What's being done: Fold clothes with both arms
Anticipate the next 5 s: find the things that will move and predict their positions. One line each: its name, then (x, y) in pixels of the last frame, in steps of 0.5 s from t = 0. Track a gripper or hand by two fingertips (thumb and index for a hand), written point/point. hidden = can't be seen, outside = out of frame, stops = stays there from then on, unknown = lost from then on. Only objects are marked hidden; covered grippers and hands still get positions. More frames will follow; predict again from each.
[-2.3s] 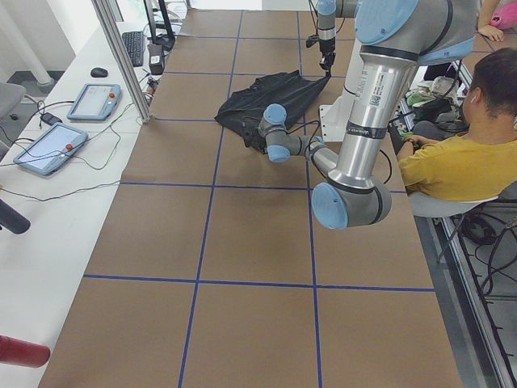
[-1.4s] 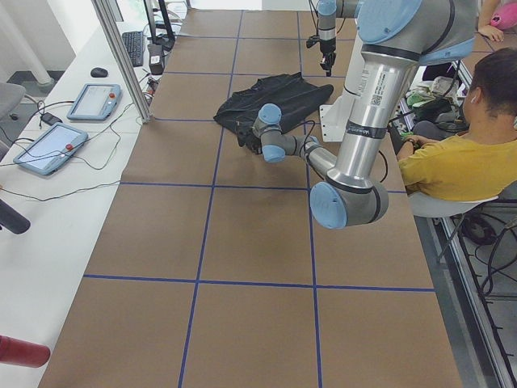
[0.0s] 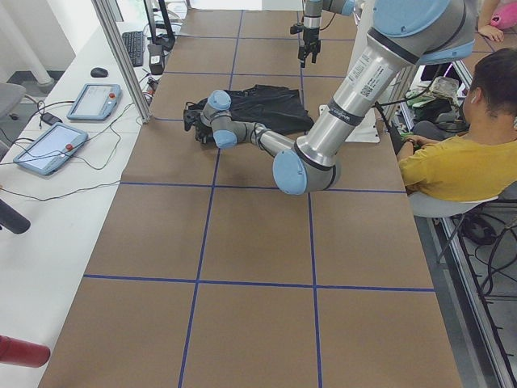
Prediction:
black T-shirt: (252, 111) (248, 112) (245, 114) (241, 116) (238, 117) (238, 117) (238, 117) (238, 117) (238, 117) (241, 116) (244, 115)
robot's left gripper: (200, 139)/(200, 139) (180, 134)/(180, 134) (172, 134)/(173, 130) (179, 144)/(182, 127) (196, 160)/(199, 141) (207, 168)/(209, 148) stops
robot's right gripper: (304, 68)/(314, 64) (289, 64)/(300, 62) (281, 67)/(291, 66) (281, 78)/(288, 73) (289, 97)/(287, 91) (286, 106)/(282, 101) (287, 106)/(282, 101) (288, 107)/(285, 103) (289, 107)/(286, 103) (287, 105)/(287, 105) (291, 96)/(291, 96)

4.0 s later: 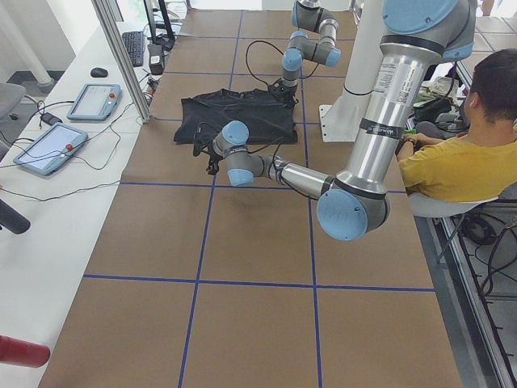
hand on the right: outside outside outside (434, 130)/(432, 124) (428, 120)/(424, 116) (423, 110)/(417, 108) (423, 110)/(416, 108) (424, 113)/(418, 109) (426, 119)/(420, 115) (427, 129)/(422, 124) (428, 137)/(424, 133)
robot's right gripper: (289, 107)/(286, 103) (287, 105)/(287, 105) (290, 96)/(290, 96) (298, 92)/(298, 92) (297, 95)/(295, 87) (287, 100)/(294, 92) (281, 97)/(292, 93) (284, 98)/(295, 94) (288, 99)/(297, 95) (289, 99)/(296, 96) (293, 98)/(293, 98)

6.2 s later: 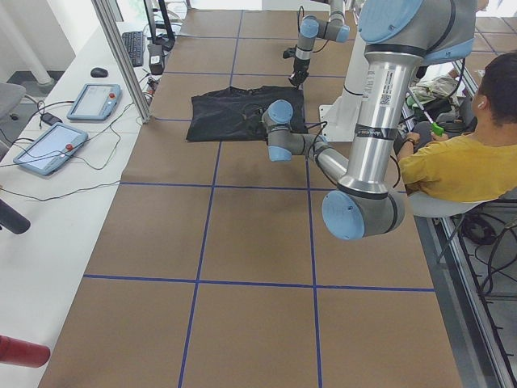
black T-shirt: (246, 114) (246, 114) (246, 114) (246, 114) (248, 113) (252, 112) (255, 111) (252, 110) (242, 110) (233, 110) (232, 110)
robot's left gripper: (264, 139)/(257, 120) (292, 138)/(285, 124) (305, 139)/(299, 128) (308, 139)/(303, 130) (306, 135)/(305, 134) (305, 129)/(304, 129) (308, 118)/(308, 118) (297, 104)/(297, 104) (264, 106)/(264, 106) (237, 111)/(237, 111) (219, 115)/(219, 114)
robot's right gripper: (296, 91)/(296, 91) (296, 92)/(296, 92) (296, 91)/(296, 91) (296, 91)/(296, 91) (296, 91)/(296, 91) (297, 90)/(297, 90) (302, 81)/(302, 81) (298, 73)/(298, 73) (269, 73)/(269, 73) (242, 74)/(242, 74) (226, 76)/(226, 76)

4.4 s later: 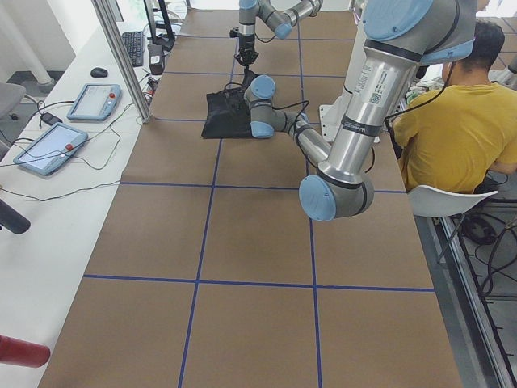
robot's left gripper: (242, 110)/(242, 110) (222, 114)/(221, 114) (212, 117)/(212, 116) (192, 128)/(190, 121) (186, 130)/(182, 112) (187, 138)/(189, 119) (180, 182)/(191, 164) (163, 238)/(182, 218) (169, 254)/(188, 232) (182, 258)/(200, 236) (184, 258)/(201, 235)
robot's right gripper: (247, 73)/(247, 73) (229, 75)/(229, 75) (221, 78)/(221, 78) (199, 87)/(207, 84) (187, 82)/(202, 78) (194, 60)/(204, 55) (217, 29)/(220, 20) (237, 13)/(238, 6) (244, 9)/(245, 2) stops

